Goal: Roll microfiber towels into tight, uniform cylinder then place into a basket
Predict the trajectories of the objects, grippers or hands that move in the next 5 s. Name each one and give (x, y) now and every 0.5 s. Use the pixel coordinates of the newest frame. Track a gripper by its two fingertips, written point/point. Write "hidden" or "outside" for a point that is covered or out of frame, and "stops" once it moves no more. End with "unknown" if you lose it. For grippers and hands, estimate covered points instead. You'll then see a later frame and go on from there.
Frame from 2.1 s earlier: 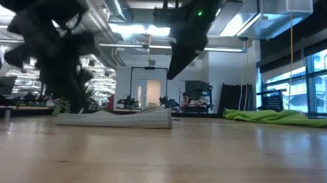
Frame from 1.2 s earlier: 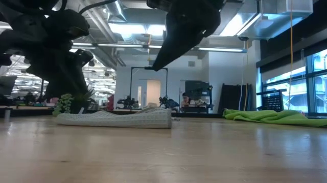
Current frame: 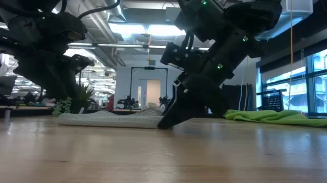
white waffle-weave towel: (118, 118) (118, 118) (119, 118) (118, 118) (117, 117) (118, 117) (125, 116) (127, 114) (129, 116) (130, 116) (129, 113)
robot's left gripper: (75, 99)/(66, 99) (81, 99)/(73, 100) (83, 99)/(75, 101) (76, 120)/(67, 124) (67, 129)/(65, 130) (72, 108)/(72, 108) (99, 99)/(99, 99) (110, 98)/(110, 98) (111, 111)/(111, 111) (107, 122)/(107, 122) (96, 124)/(96, 124)
robot's right gripper: (162, 129)/(162, 125) (160, 127)/(161, 126) (159, 126)/(159, 125) (159, 126)/(159, 125) (159, 126)/(159, 125) (158, 126)/(158, 126) (159, 127)/(159, 126) (159, 127)/(159, 126) (158, 127)/(158, 126) (154, 115)/(154, 115) (144, 97)/(145, 98)

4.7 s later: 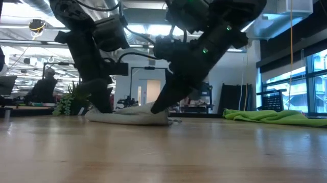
white waffle-weave towel: (131, 115) (128, 111) (123, 113) (118, 115) stops
robot's left gripper: (104, 123)/(104, 123) (92, 124)/(92, 124) (91, 124)/(91, 124) (89, 117)/(89, 117) (84, 109)/(84, 109) (82, 115)/(82, 115) (85, 112)/(84, 115) (95, 89)/(94, 91) (92, 115)/(90, 117) (89, 120)/(87, 122) (87, 121)/(85, 123)
robot's right gripper: (153, 110)/(154, 110) (144, 97)/(145, 98) (155, 112)/(156, 112) (157, 119)/(158, 119) (158, 119)/(159, 119) (157, 120)/(158, 120) (157, 120)/(158, 120) (157, 120)/(158, 120) (157, 120)/(158, 120) (155, 119)/(159, 120) (150, 99)/(157, 100)

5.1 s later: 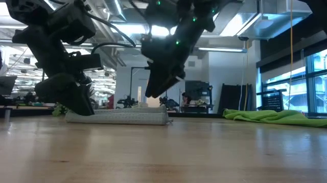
white waffle-weave towel: (119, 116) (118, 116) (118, 116) (116, 115) (116, 115) (111, 115) (110, 115) (109, 114) stops
robot's left gripper: (87, 121)/(85, 123) (87, 121)/(85, 124) (87, 122)/(85, 124) (87, 121)/(85, 124) (87, 122)/(85, 124) (87, 118)/(85, 120) (77, 103)/(72, 105) (70, 104)/(63, 106) (67, 116)/(60, 120) (62, 117)/(62, 117) (77, 100)/(77, 100)
robot's right gripper: (147, 95)/(153, 96) (143, 109)/(144, 104) (150, 130)/(151, 124) (149, 127)/(149, 126) (144, 125)/(147, 122) (144, 124)/(145, 123) (142, 124)/(143, 125) (134, 109)/(135, 111) (134, 109)/(135, 110) (140, 116)/(142, 117) (144, 124)/(145, 125)

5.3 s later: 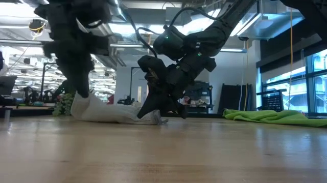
white waffle-weave towel: (111, 111) (116, 113) (119, 115) (121, 114) (124, 111) (123, 112) (121, 113) (115, 114) (110, 114) (108, 115) (107, 115)
robot's left gripper: (86, 97)/(86, 97) (95, 100)/(95, 100) (97, 117)/(97, 117) (96, 120)/(96, 120) (95, 120)/(95, 120) (94, 121)/(94, 121) (92, 121)/(92, 121) (79, 124)/(79, 124) (76, 124)/(76, 124) (78, 123)/(78, 123) (76, 106)/(76, 106)
robot's right gripper: (144, 125)/(145, 126) (144, 125)/(146, 126) (144, 125)/(145, 126) (142, 112)/(143, 114) (144, 101)/(144, 103) (150, 109)/(151, 110) (153, 115)/(154, 117) (149, 112)/(150, 114) (146, 117)/(147, 118) (145, 116)/(148, 120) (146, 118)/(148, 121)

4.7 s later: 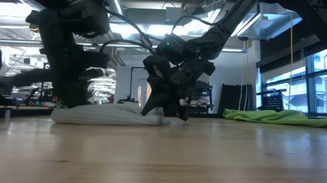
white waffle-weave towel: (107, 115) (106, 114) (106, 114) (106, 114) (108, 116) (109, 115) (110, 115) (110, 114) (112, 114) (114, 114) (115, 114)
robot's left gripper: (78, 117)/(78, 117) (78, 105)/(76, 106) (74, 99)/(69, 101) (88, 96)/(83, 97) (80, 122)/(75, 124) (80, 124)/(76, 126) (79, 124)/(75, 126) (79, 124)/(75, 126) (81, 123)/(77, 125) (88, 120)/(85, 122) (89, 119)/(86, 121)
robot's right gripper: (145, 117)/(148, 121) (146, 118)/(148, 121) (146, 118)/(148, 121) (146, 118)/(148, 121) (145, 117)/(147, 121) (142, 113)/(145, 118) (143, 107)/(147, 115) (143, 81)/(145, 89) (143, 79)/(139, 83) stops

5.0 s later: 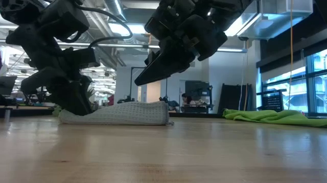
robot's left gripper: (89, 119)/(86, 121) (90, 119)/(87, 121) (90, 118)/(87, 120) (90, 118)/(87, 120) (91, 118)/(88, 120) (92, 117)/(89, 119) (94, 116)/(91, 118) (94, 116)/(91, 118) (94, 116)/(91, 118) (95, 116)/(92, 117) (96, 115)/(94, 116)
robot's right gripper: (142, 78)/(137, 82) (142, 78)/(137, 82) (142, 77)/(137, 81) (137, 94)/(137, 95) (131, 94)/(134, 92) (129, 101)/(133, 98) (127, 124)/(132, 119) (128, 129)/(133, 122) (129, 128)/(133, 125) stops

